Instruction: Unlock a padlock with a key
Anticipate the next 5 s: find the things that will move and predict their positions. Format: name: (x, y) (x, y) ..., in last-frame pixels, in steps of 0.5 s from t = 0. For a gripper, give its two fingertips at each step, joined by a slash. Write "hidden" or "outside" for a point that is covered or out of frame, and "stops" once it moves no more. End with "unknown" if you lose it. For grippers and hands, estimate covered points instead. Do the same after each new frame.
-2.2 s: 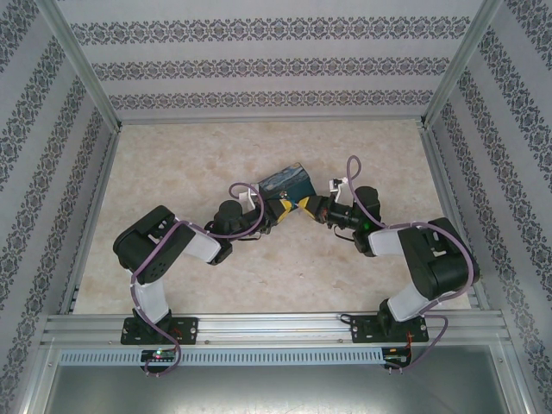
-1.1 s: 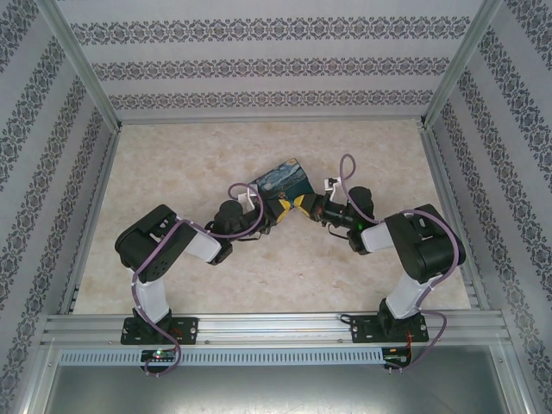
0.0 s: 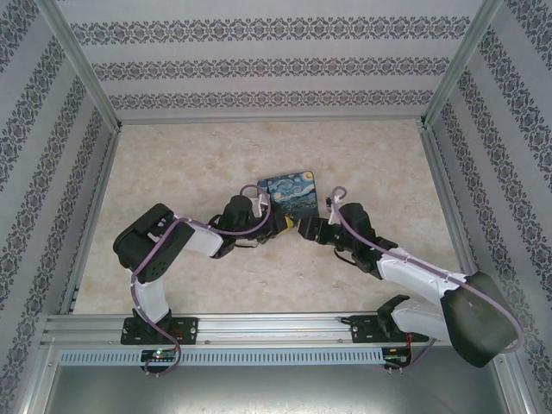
robot's left gripper: (292, 224)/(292, 224) (291, 229)/(292, 228) (292, 229)/(292, 229) (291, 228)/(291, 228) (291, 228)/(291, 228) (285, 234)/(287, 233) (274, 229)/(287, 223) (259, 205)/(276, 198) (256, 204)/(274, 197) stops
robot's right gripper: (299, 224)/(312, 225) (301, 244)/(314, 238) (294, 237)/(306, 231) (295, 233)/(298, 231) (292, 233)/(306, 227) (288, 232)/(302, 231) (292, 212)/(306, 216) (296, 221)/(306, 222) (295, 227)/(304, 228) (292, 224)/(298, 224) (292, 223)/(293, 223)

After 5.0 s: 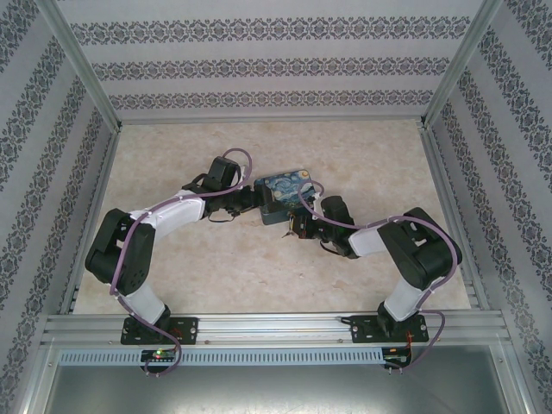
Starry Night tin box: (285, 196) (292, 199) (293, 199) (293, 195) (295, 191) (297, 188) (298, 185) (298, 181) (299, 180) (299, 181) (299, 188)
small blue padlock: (293, 223) (299, 226) (300, 225) (304, 222) (307, 215) (311, 208) (315, 202) (317, 197) (325, 185) (334, 198) (338, 234)
small metal keys: (288, 234) (293, 235) (296, 233) (299, 229) (303, 223) (307, 217) (311, 211) (314, 205) (323, 191) (332, 202) (334, 239)
robot's left gripper: (254, 205)/(272, 199) (253, 201)/(276, 201) (257, 201)/(280, 208) (263, 200)/(284, 206) (268, 196)/(287, 201) (271, 195)/(290, 200) (273, 195)/(292, 200) (275, 195)/(293, 199) (276, 194)/(294, 199) (275, 193)/(296, 198) (273, 198)/(296, 205)
robot's right gripper: (292, 223)/(293, 223) (298, 225)/(299, 225) (301, 224)/(302, 224) (306, 216)/(307, 217) (310, 206)/(311, 207) (315, 204)/(316, 204) (317, 197)/(317, 198) (319, 192)/(320, 193) (331, 169)/(332, 170) (335, 194)/(336, 195) (340, 232)/(341, 233)

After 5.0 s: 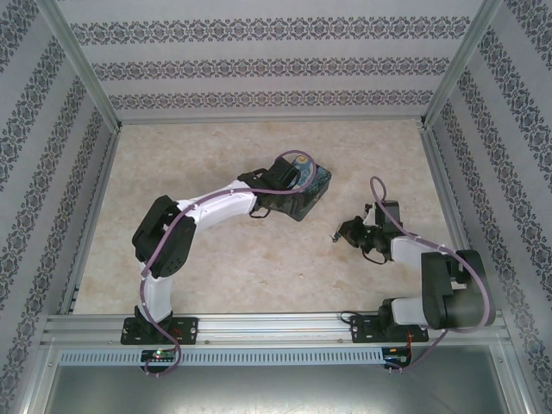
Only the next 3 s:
robot's left gripper: (273, 198)/(296, 204) (264, 203)/(289, 210) (213, 182)/(246, 186) (150, 191)/(184, 187) (156, 201)/(186, 199) (163, 195)/(192, 194) (164, 194)/(193, 194)
robot's right gripper: (339, 231)/(340, 231) (347, 228)/(358, 240) (369, 185)/(391, 203) (386, 178)/(415, 190) (370, 193)/(400, 198) (358, 185)/(387, 186) (358, 185)/(387, 186)

